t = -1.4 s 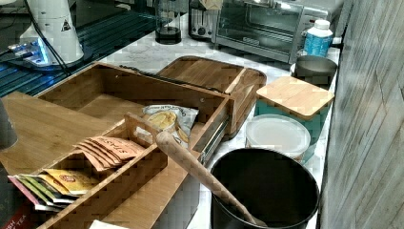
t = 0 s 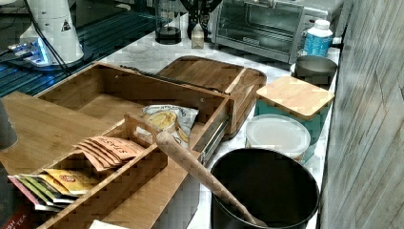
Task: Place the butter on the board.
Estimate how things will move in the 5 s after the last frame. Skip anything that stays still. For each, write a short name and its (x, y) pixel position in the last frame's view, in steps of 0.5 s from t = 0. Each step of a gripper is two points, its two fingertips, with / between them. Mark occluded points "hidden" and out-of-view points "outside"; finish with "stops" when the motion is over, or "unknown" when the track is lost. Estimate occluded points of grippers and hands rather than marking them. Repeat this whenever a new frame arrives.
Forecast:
stick of butter: (198, 36) (199, 41) (200, 46) (202, 50) (197, 54) (190, 57) (188, 59) (187, 61) stops
robot gripper: (191, 38)/(206, 39) (192, 42)/(207, 44) (194, 47)/(208, 48) (195, 52)/(209, 53) (190, 58)/(204, 59) (183, 64)/(199, 66) (180, 63)/(200, 66) (179, 61)/(204, 63) (177, 58)/(208, 61) stops

